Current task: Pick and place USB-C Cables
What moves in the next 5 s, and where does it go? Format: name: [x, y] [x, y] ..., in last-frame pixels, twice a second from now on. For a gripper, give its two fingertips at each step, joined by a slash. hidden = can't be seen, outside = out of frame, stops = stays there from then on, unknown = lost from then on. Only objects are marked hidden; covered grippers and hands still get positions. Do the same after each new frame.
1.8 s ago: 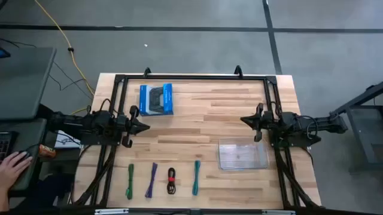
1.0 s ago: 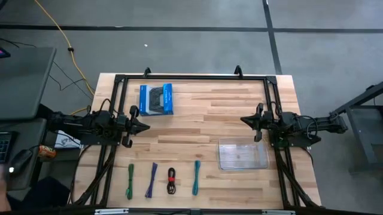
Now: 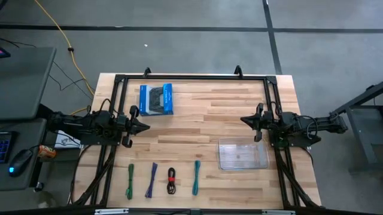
robot's left gripper: [149, 128]/[149, 128] [149, 128]/[149, 128] [149, 128]/[149, 128] [149, 128]/[149, 128] [149, 128]/[149, 128] [149, 128]/[149, 128] [145, 122]/[145, 122] [155, 114]/[154, 122] [163, 130]/[160, 140] [163, 162]/[157, 171] [156, 173]/[150, 179]

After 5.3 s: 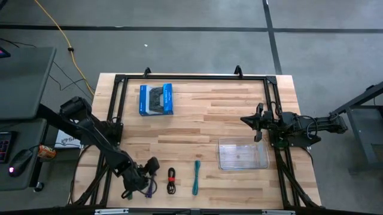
purple bundled cable: [151, 180] [151, 180] [151, 180] [151, 180] [154, 180] [157, 181] [153, 191] [156, 187] [172, 160] [174, 138] [164, 127]
robot's left gripper: [155, 176]/[148, 180] [155, 174]/[147, 177] [156, 176]/[149, 176] [157, 176]/[152, 176] [156, 176]/[156, 176] [157, 178]/[157, 178] [152, 188]/[152, 188] [154, 184]/[154, 184] [171, 159]/[171, 159] [174, 128]/[174, 128] [163, 124]/[163, 124]

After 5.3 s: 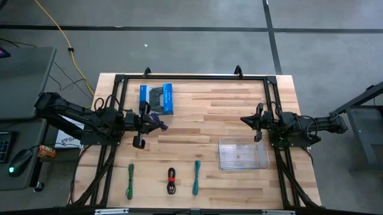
purple bundled cable: [158, 121] [159, 122] [164, 124] [165, 124] [166, 124] [167, 124] [174, 124] [190, 124] [194, 124] [198, 124] [199, 124]
robot's left gripper: [163, 124]/[163, 124] [163, 125]/[163, 125] [168, 127]/[168, 127] [169, 128]/[169, 128] [169, 128]/[169, 128] [169, 128]/[169, 128] [177, 128]/[177, 128] [193, 126]/[193, 126] [196, 125]/[196, 125] [201, 126]/[201, 126] [201, 126]/[201, 126]
robot's right gripper: [240, 119]/[240, 119] [242, 117]/[242, 117] [238, 116]/[238, 116] [219, 109]/[219, 109] [217, 113]/[217, 112] [217, 119]/[217, 111] [205, 121]/[205, 111] [195, 124]/[195, 114] [193, 124]/[194, 114] stops

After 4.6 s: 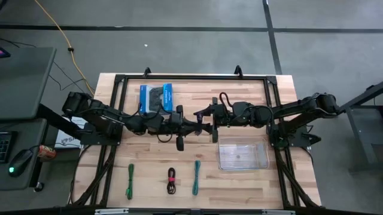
purple bundled cable: [199, 124] [199, 123] [199, 123] [199, 123] [202, 123] [217, 125] [232, 127] [233, 140] [235, 152] [241, 151] [244, 152]
robot's left gripper: [201, 126]/[201, 126] [201, 126]/[201, 126] [201, 127]/[201, 127] [201, 125]/[201, 130] [198, 124]/[198, 134] [174, 120]/[173, 130] [164, 117]/[164, 127] stops
robot's right gripper: [193, 124]/[194, 115] [194, 121]/[194, 119] [194, 121]/[194, 121] [194, 122]/[194, 121] [197, 122]/[197, 122] [216, 123]/[216, 123] [227, 126]/[227, 125] [228, 140]/[228, 140] [234, 157]/[235, 156] [237, 151]/[237, 150] [238, 153]/[238, 153]

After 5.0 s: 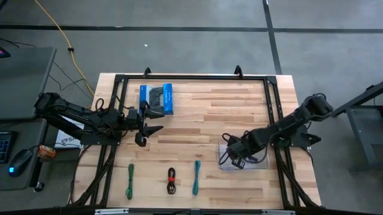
purple bundled cable: [244, 152] [244, 153] [244, 153] [243, 155] [244, 153] [244, 155] [247, 162] [244, 167] [243, 171] [241, 176] [240, 175]
clear plastic container: [242, 154] [244, 154] [244, 156] [242, 163] [242, 164] [242, 164] [242, 164] [242, 165] [243, 168] stops
robot's right gripper: [238, 153]/[238, 153] [235, 152]/[235, 152] [235, 154]/[235, 153] [234, 162]/[234, 161] [234, 159]/[234, 158] [231, 163]/[231, 163] [235, 170]/[235, 170] [236, 172]/[236, 172] [235, 174]/[236, 173] [234, 179]/[234, 178] [232, 177]/[232, 177]

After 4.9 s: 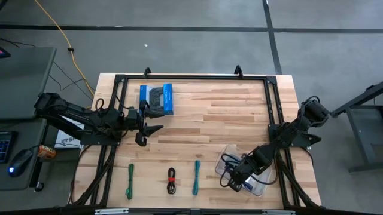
robot's right gripper: [233, 178]/[233, 178] [233, 177]/[233, 175] [234, 177]/[234, 176] [232, 175]/[233, 172] [236, 175]/[238, 170] [237, 155]/[239, 150] [225, 130]/[228, 125] [213, 123]/[215, 118] [212, 124]/[212, 118] [212, 121]/[212, 116] [212, 120]/[212, 115]

